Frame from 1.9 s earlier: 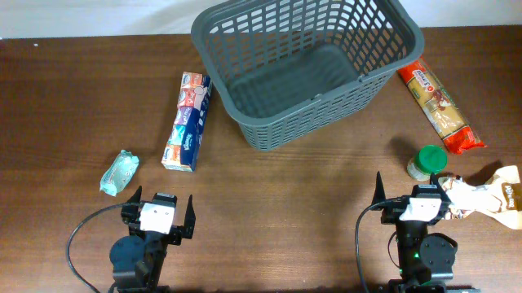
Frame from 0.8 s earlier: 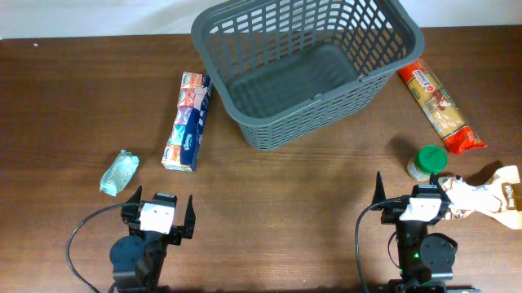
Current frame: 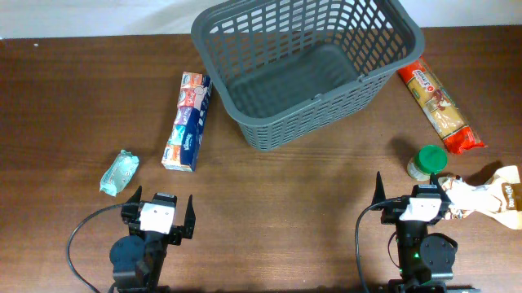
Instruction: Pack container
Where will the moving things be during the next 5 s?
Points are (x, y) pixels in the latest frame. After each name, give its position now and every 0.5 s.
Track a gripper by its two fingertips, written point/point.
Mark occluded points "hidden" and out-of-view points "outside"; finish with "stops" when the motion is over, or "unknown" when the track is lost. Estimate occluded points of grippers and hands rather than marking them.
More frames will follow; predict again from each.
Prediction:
robot's left gripper: (145, 190)/(188, 197) (143, 188)/(187, 195) (163, 171)/(207, 189) (179, 173)/(219, 199) (180, 153)/(222, 193) (196, 80)/(225, 120) (194, 100)/(250, 124) (262, 131)/(308, 156) (244, 147)/(296, 146) (248, 157)/(299, 155) (248, 170)/(299, 169)
robot's right gripper: (381, 174)/(427, 174) (381, 174)/(427, 174) (374, 174)/(419, 171) (362, 177)/(406, 163) (369, 158)/(419, 135) (386, 109)/(438, 87) (407, 49)/(467, 39) (383, 47)/(434, 35) (384, 26)/(435, 19) (357, 34)/(398, 26) (352, 39)/(391, 32)

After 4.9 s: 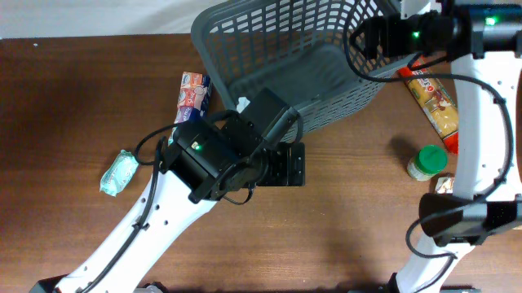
grey plastic basket: (306, 67) (306, 67) (306, 67) (306, 67) (306, 67) (306, 67) (306, 67) (307, 62) (309, 58) stops
robot's left gripper: (248, 169)/(299, 167) (257, 173)/(307, 173) (260, 159)/(309, 159) (277, 148)/(300, 149) (288, 133)/(288, 133) (297, 127)/(297, 127) (299, 130)/(299, 130) (288, 121)/(288, 121) (268, 110)/(268, 110) (262, 108)/(262, 108) (245, 104)/(245, 104)
robot's right gripper: (353, 40)/(392, 33) (351, 36)/(390, 30) (356, 48)/(396, 42) (369, 48)/(387, 46) (384, 40)/(384, 40) (395, 40)/(395, 40) (392, 46)/(392, 46) (392, 50)/(392, 50) (388, 54)/(388, 54) (377, 61)/(377, 61) (367, 66)/(367, 66)

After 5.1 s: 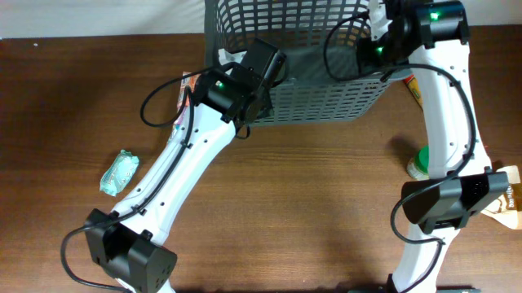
robot's left gripper: (243, 104)/(243, 104) (235, 106)/(249, 104) (213, 103)/(255, 99) (142, 104)/(200, 92) (39, 156)/(94, 118) (24, 167)/(77, 125) stops
robot's right gripper: (365, 66)/(365, 66) (352, 60)/(373, 57) (341, 41)/(383, 34) (408, 34)/(467, 36) (513, 47)/outside (469, 123)/(516, 151) (440, 136)/(479, 161) (424, 147)/(461, 170) (421, 145)/(458, 167) (414, 155)/(451, 173) (409, 161)/(445, 179)

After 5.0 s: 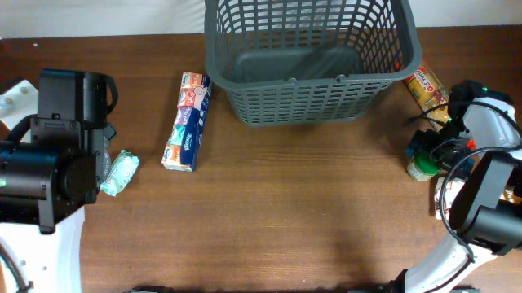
green-lidded jar: (427, 163) (425, 163) (424, 163) (424, 163) (424, 163) (423, 162) (436, 150) (460, 118) (498, 55) hidden hidden
robot's right gripper: (409, 161)/(445, 179) (400, 154)/(437, 169) (398, 158)/(435, 171) (398, 155)/(435, 168) (398, 156)/(434, 169) (397, 158)/(433, 171) (404, 161)/(426, 169) (467, 109)/(494, 122) (461, 14)/(490, 26) outside (330, 7)/(353, 15)

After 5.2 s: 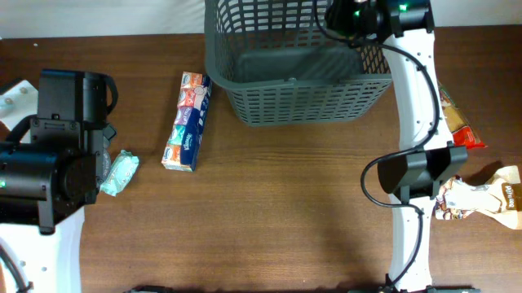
green-lidded jar: hidden (347, 46) hidden hidden hidden hidden hidden (347, 74) stops
robot's right gripper: (329, 19)/(352, 26) (333, 39)/(356, 46) (334, 67)/(356, 73) (334, 69)/(356, 74) (334, 69)/(356, 75) (332, 77)/(357, 82) (326, 75)/(362, 83) (336, 11)/(377, 21) (482, 5)/outside outside outside

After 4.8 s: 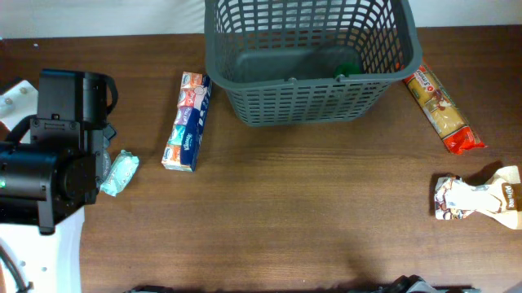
robot's right gripper: outside outside (502, 171)/(519, 210) (492, 167)/(506, 209) (475, 172)/(483, 211) (477, 168)/(484, 207) (468, 182)/(476, 217) stops

